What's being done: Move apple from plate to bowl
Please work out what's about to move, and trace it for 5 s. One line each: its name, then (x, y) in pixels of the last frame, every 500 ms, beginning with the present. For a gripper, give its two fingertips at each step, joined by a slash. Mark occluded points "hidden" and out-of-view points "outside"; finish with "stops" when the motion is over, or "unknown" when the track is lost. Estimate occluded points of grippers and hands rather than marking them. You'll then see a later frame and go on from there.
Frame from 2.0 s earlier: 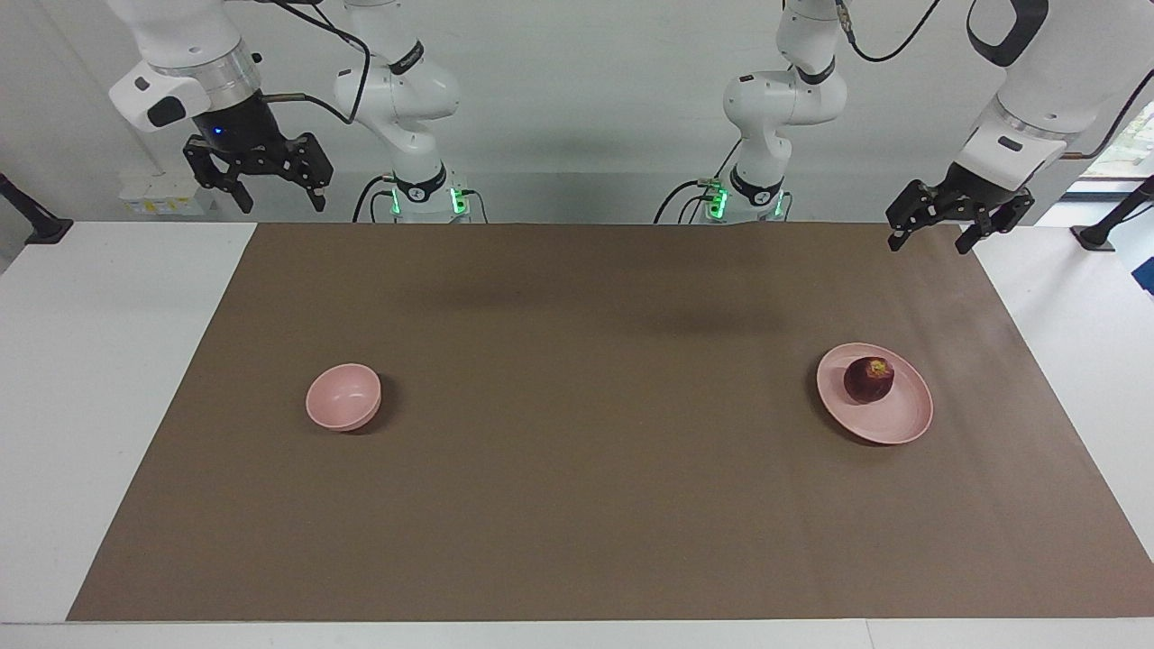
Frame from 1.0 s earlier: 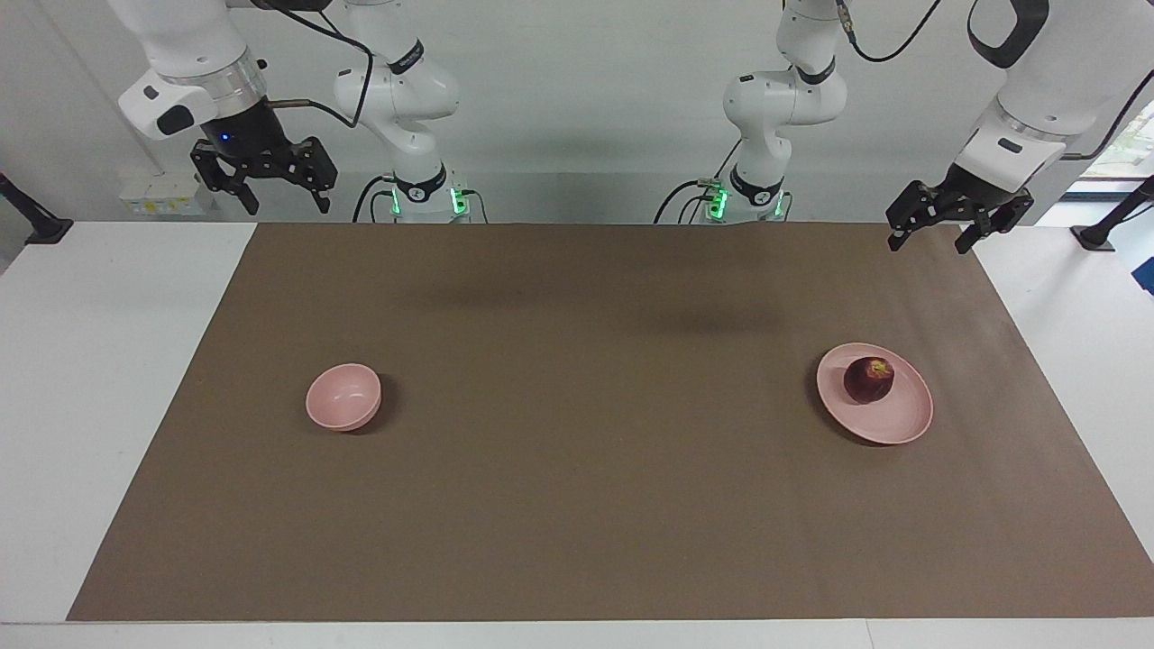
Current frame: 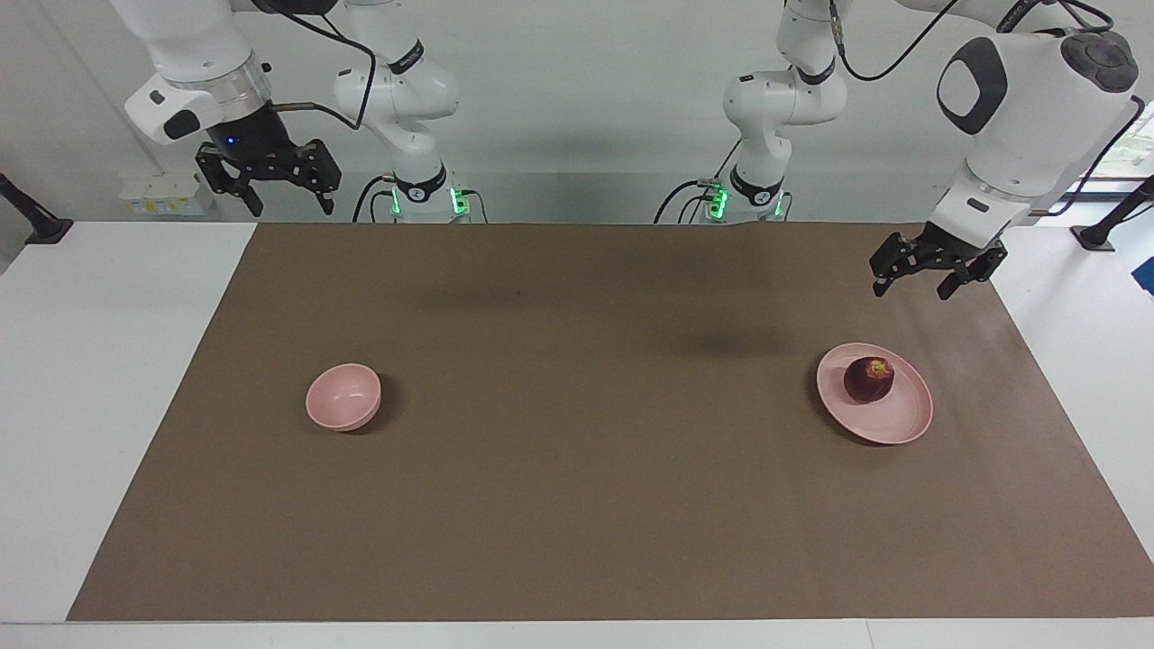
red apple: (869, 379) (869, 379) (869, 379) (869, 379) (869, 379) (876, 380) (902, 384) (928, 376) (912, 332) (845, 292) (755, 270)
robot's left gripper: (880, 293)/(940, 296) (868, 323)/(926, 327) (863, 350)/(918, 355) (846, 370)/(897, 374) (843, 384)/(891, 389) (851, 386)/(890, 391) (888, 390)/(930, 393) (908, 383)/(951, 384) (900, 325)/(943, 325) (833, 299)/(867, 291) (740, 280)/(771, 271)
robot's right gripper: (261, 211)/(327, 210) (263, 211)/(328, 209) (264, 211)/(329, 209) (265, 211)/(330, 209) (265, 208)/(330, 206) (267, 215)/(333, 213) (271, 215)/(337, 213) (287, 225)/(351, 212) (353, 265)/(404, 240) (427, 279)/(465, 247) (489, 268)/(516, 232)

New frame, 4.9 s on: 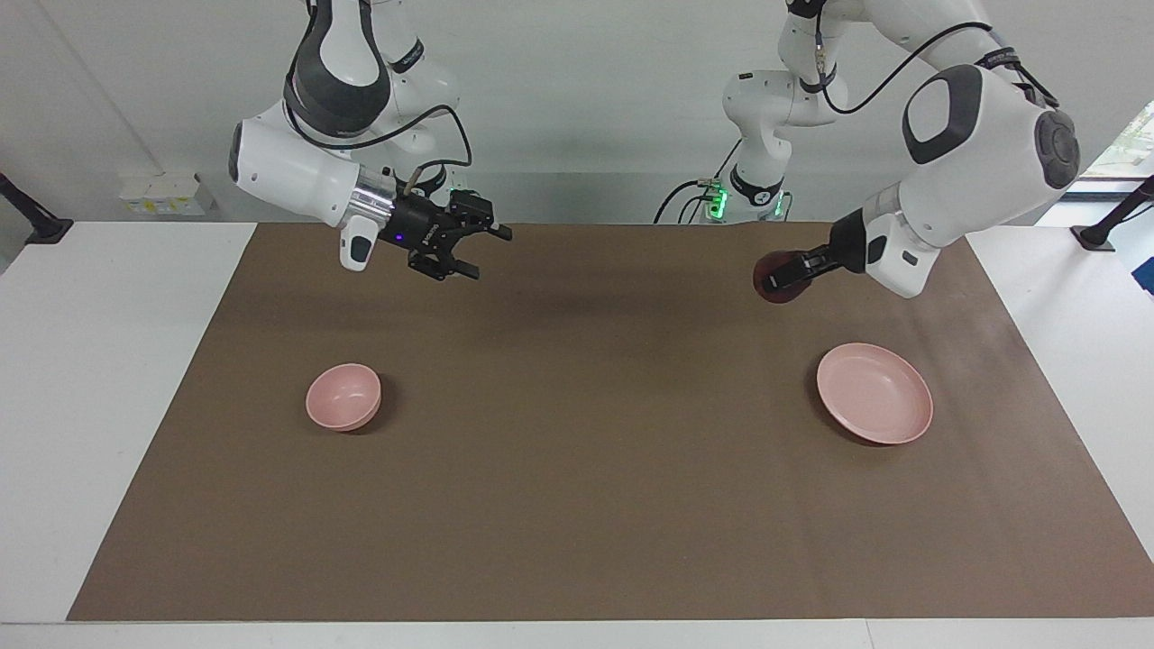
red apple: (779, 278) (696, 252) (663, 250) (618, 242) (585, 231) (553, 220) (537, 218) (531, 219) (516, 233) (461, 276) (407, 315)
robot's left gripper: (768, 287)/(797, 276) (682, 260)/(711, 250) (652, 260)/(677, 248) (605, 259)/(620, 233) (582, 254)/(592, 222) (547, 237)/(557, 205) (520, 235)/(529, 203) (521, 234)/(530, 202) (558, 268)/(567, 228) (647, 310)/(657, 274) (687, 324)/(712, 301)
robot's right gripper: (479, 272)/(509, 237) (506, 252)/(527, 214) (517, 234)/(534, 195) (528, 233)/(544, 193) (536, 235)/(552, 195) (534, 237)/(549, 201) (535, 237)/(549, 203) (540, 235)/(551, 208) (526, 248)/(541, 224) (464, 291)/(491, 273) (393, 326)/(432, 315)

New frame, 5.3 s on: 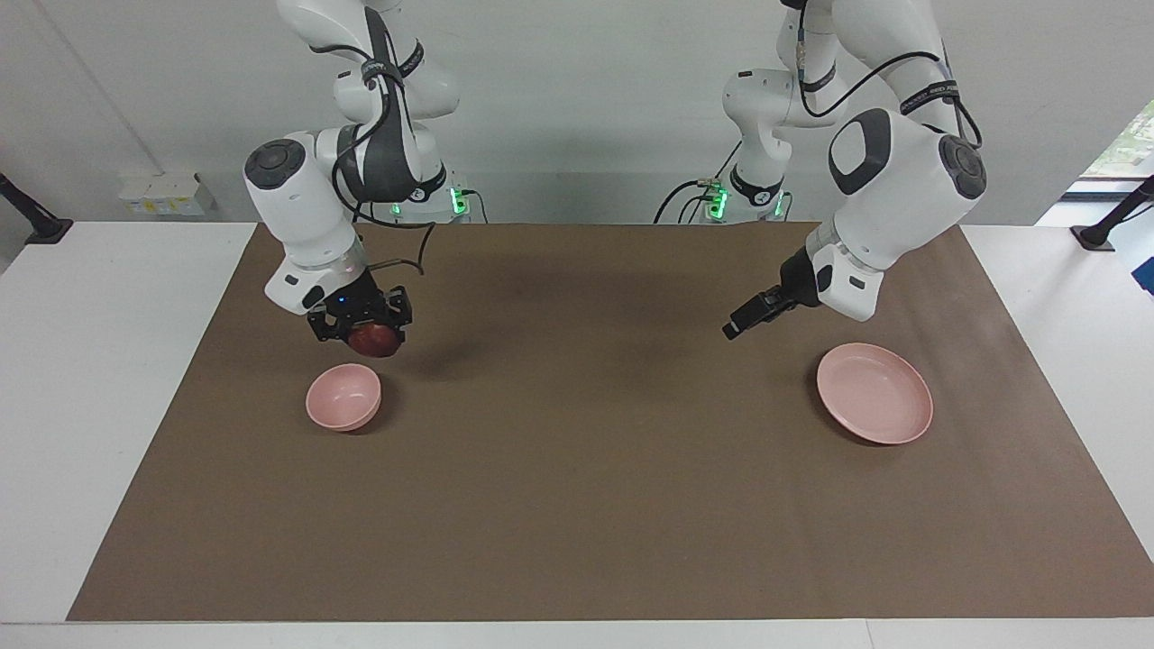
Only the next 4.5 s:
red apple: (373, 335) (347, 360) (339, 374) (337, 385) (340, 395) stops
robot's left gripper: (730, 335)/(765, 319) (791, 337)/(843, 334) (864, 305)/(926, 308) (884, 247)/(950, 250) (879, 240)/(945, 243) stops
robot's right gripper: (356, 348)/(398, 339) (326, 371)/(370, 363) (320, 388)/(363, 380) (317, 397)/(360, 389) (308, 398)/(363, 388) (303, 390)/(359, 381) (278, 323)/(342, 323) (259, 240)/(326, 245) (257, 218)/(324, 222) (267, 222)/(333, 224)

